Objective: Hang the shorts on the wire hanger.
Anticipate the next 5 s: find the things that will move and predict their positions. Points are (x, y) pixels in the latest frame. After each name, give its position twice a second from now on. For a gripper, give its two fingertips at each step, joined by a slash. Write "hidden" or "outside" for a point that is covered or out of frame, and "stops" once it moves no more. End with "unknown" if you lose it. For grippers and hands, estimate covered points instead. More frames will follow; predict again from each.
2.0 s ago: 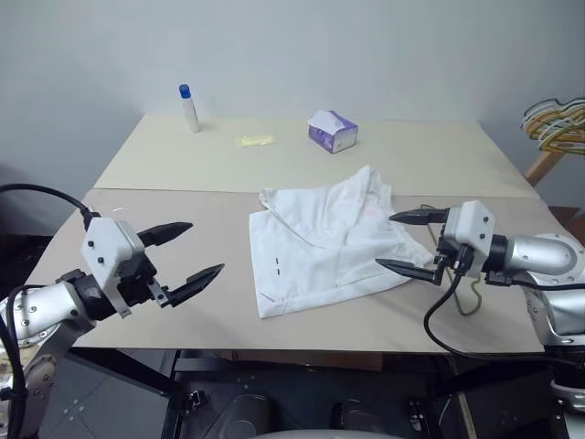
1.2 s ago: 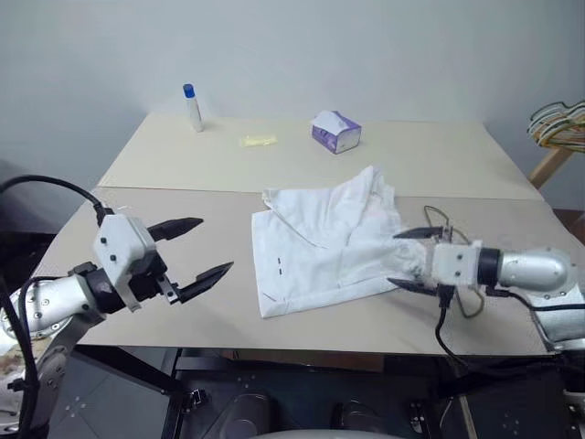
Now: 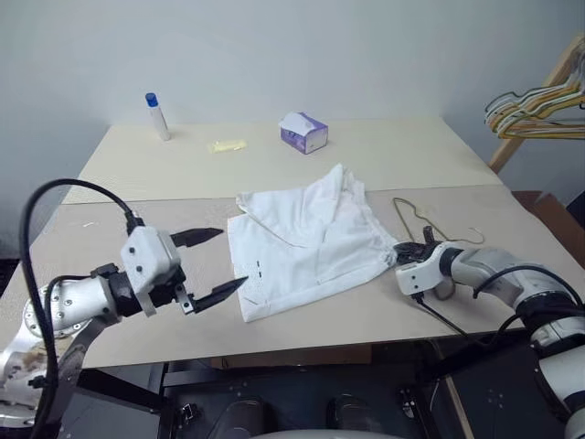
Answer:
white shorts: (308, 243) (300, 241) (299, 241) (298, 238) (287, 266) (283, 206) (282, 97) (295, 101) (285, 220) (275, 251) (273, 262)
olive green wire hanger: (432, 244) (434, 245) (434, 245) (433, 244) (430, 243) (438, 244) (444, 245) (430, 242) (416, 238) stops
left gripper: (224, 230)/(249, 276) (241, 277)/(245, 324) (241, 278)/(234, 313) (243, 280)/(242, 292) (210, 320)/(207, 325) (193, 195)/(192, 200) (181, 6)/(186, 10) (200, 63)/(203, 69) (226, 280)/(223, 286) (226, 326)/(220, 339) (225, 302)/(221, 337)
right gripper: (393, 246)/(395, 256) (380, 245)/(383, 252) (381, 246)/(384, 252) (379, 243)/(382, 249) (384, 283)/(387, 290) (391, 195)/(393, 202) (399, 53)/(398, 59) (403, 87)/(403, 93) (366, 224)/(369, 231) (368, 261)/(371, 272) (370, 270)/(374, 293)

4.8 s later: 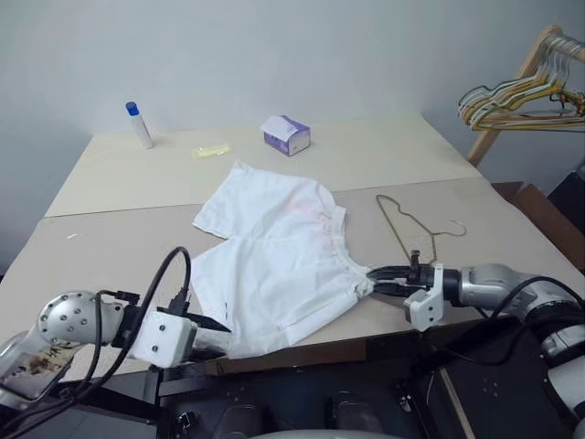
white shorts: (274, 260) (272, 266) (273, 265) (273, 263) (271, 262) (271, 262) (269, 259) (267, 257) (268, 255) (268, 254) (263, 263)
olive green wire hanger: (418, 239) (420, 240) (421, 238) (424, 235) (422, 232) (424, 231) (437, 223) (448, 215) (453, 207) (445, 172) (387, 152)
left gripper: (232, 332)/(226, 354) (215, 258)/(214, 312) (236, 230)/(242, 279) (247, 222)/(256, 264) (250, 215)/(259, 259) (257, 211)/(265, 258) (267, 213)/(276, 261) (275, 212)/(283, 261) (278, 203)/(286, 252) (280, 192)/(290, 240) (279, 171)/(290, 213)
right gripper: (367, 273)/(370, 289) (376, 265)/(380, 300) (414, 242)/(401, 276) (442, 246)/(421, 277) (446, 246)/(424, 271) (450, 250)/(429, 270) (447, 252)/(437, 262) (447, 252)/(444, 256) (453, 247)/(451, 251) (457, 217)/(455, 221) (431, 176)/(429, 180)

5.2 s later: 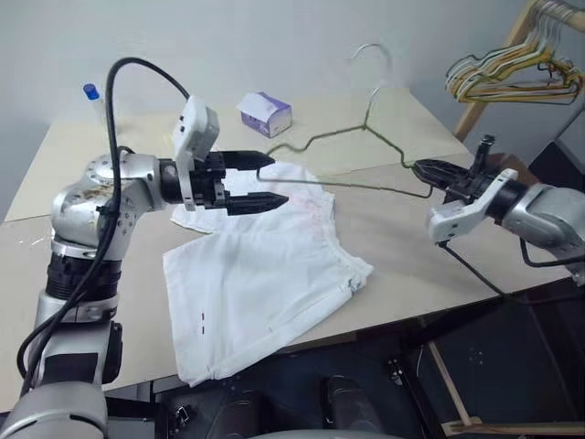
white shorts: (260, 268) (251, 271) (248, 273) (242, 273) (242, 273) (246, 272) (252, 270) (255, 269) (256, 269) (256, 269) (261, 267)
olive green wire hanger: (354, 155) (341, 170) (335, 169) (328, 166) (321, 176) (314, 167) (314, 172) (318, 179) (326, 191) (335, 201) (338, 209)
left gripper: (276, 160)/(289, 198) (272, 159)/(280, 198) (275, 190)/(286, 220) (285, 208)/(288, 215) (276, 217)/(278, 220) (269, 211)/(271, 215) (268, 215)/(269, 218) (269, 219)/(270, 223) (273, 225)/(275, 229) (277, 230)/(279, 235) (279, 234)/(280, 239)
right gripper: (413, 163)/(412, 168) (404, 167)/(403, 173) (399, 164)/(398, 170) (394, 158)/(393, 164) (383, 166)/(381, 182) (390, 168)/(381, 212) (402, 172)/(389, 220) (405, 179)/(393, 228) (395, 190)/(387, 236) (383, 202)/(378, 241) (379, 230)/(376, 241)

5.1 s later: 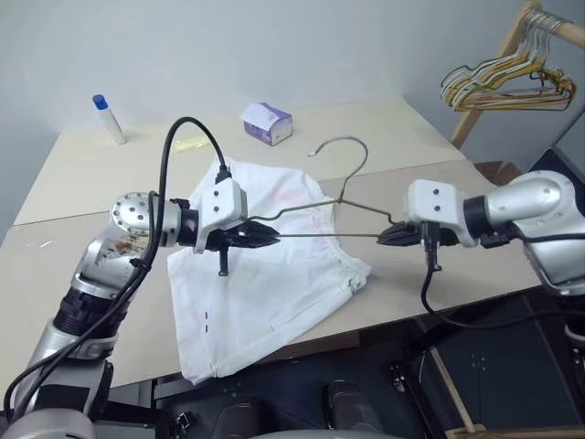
white shorts: (261, 267) (263, 266) (268, 264) (272, 263) (276, 262) (277, 262) (277, 261) (281, 257) (269, 247) (253, 263) (250, 263)
olive green wire hanger: (338, 210) (374, 215) (426, 205) (419, 219) (413, 228) (410, 228) (390, 228) (365, 205) (329, 163) (305, 185) (296, 187)
left gripper: (279, 234)/(281, 240) (253, 223)/(260, 260) (233, 218)/(244, 266) (237, 222)/(246, 272) (238, 224)/(248, 275) (236, 222)/(247, 273) (236, 220)/(247, 272) (238, 198)/(250, 249) (245, 131)/(260, 182) (259, 177)/(259, 210) (251, 195)/(253, 202)
right gripper: (378, 235)/(376, 241) (405, 261)/(403, 266) (435, 269)/(433, 273) (425, 273)/(424, 276) (418, 275)/(416, 279) (416, 276)/(414, 279) (399, 274)/(397, 277) (382, 248)/(380, 252) (380, 199)/(377, 204) (366, 206)/(362, 215) (374, 200)/(364, 223)

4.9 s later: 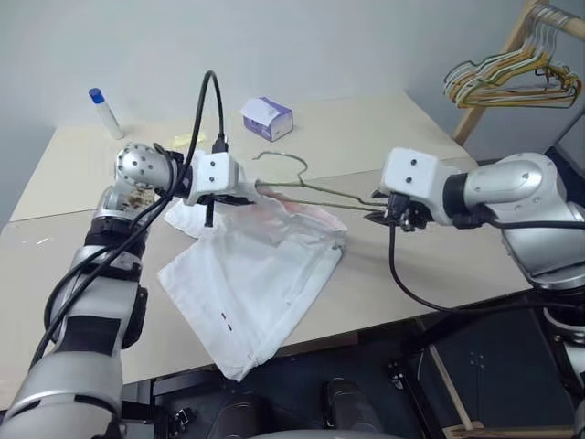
white shorts: (251, 263) (243, 263) (240, 264) (240, 265) (270, 266) (276, 264) (278, 268) (280, 271) (282, 273) (286, 273) (288, 273)
olive green wire hanger: (299, 192) (286, 167) (284, 163) (282, 164) (270, 206) (275, 196) (277, 201) (284, 206) (290, 210) (293, 218) (298, 221)
left gripper: (254, 196)/(255, 203) (240, 194)/(243, 199) (238, 194)/(240, 199) (236, 196)/(239, 200) (218, 219)/(220, 224) (225, 213)/(227, 218) (227, 218)/(229, 222) (232, 221)/(234, 225) (237, 224)/(239, 229) (236, 223)/(238, 228) (245, 213)/(247, 217)
right gripper: (371, 195)/(364, 217) (385, 223)/(363, 250) (346, 228)/(331, 243) (314, 234)/(315, 239) (358, 221)/(360, 226) (364, 219)/(366, 224) (365, 221)/(367, 226) (367, 224)/(369, 228) (369, 226)/(371, 230) (371, 222)/(371, 227) (375, 211)/(366, 227)

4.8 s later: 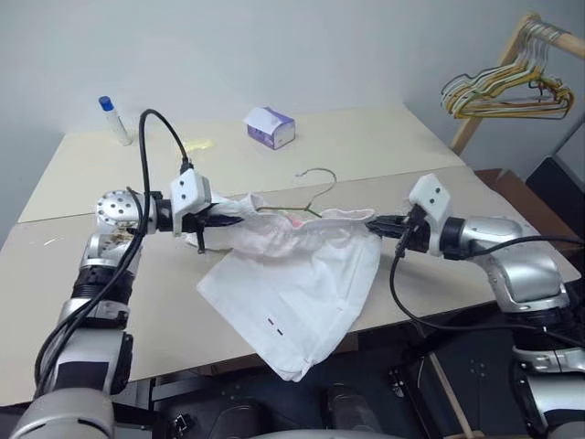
white shorts: (288, 273) (288, 273) (288, 273) (289, 272) (294, 265) (329, 261) (437, 236) (526, 245) (544, 270) (554, 285) (563, 303)
olive green wire hanger: (296, 220) (301, 221) (302, 219) (303, 216) (323, 202) (388, 202) (534, 193) hidden hidden hidden hidden
left gripper: (242, 215)/(244, 219) (250, 209)/(251, 213) (249, 206)/(251, 210) (249, 202)/(250, 207) (248, 173)/(257, 199) (245, 132)/(262, 174) (291, 90)/(308, 141) (301, 69)/(322, 118) (297, 67)/(319, 117) (296, 67)/(318, 119) (294, 68)/(317, 121)
right gripper: (367, 220)/(365, 226) (387, 198)/(368, 229) (356, 215)/(346, 233) (326, 232)/(324, 237) (347, 229)/(346, 233) (399, 243)/(397, 246) (508, 242)/(506, 247) outside outside outside outside

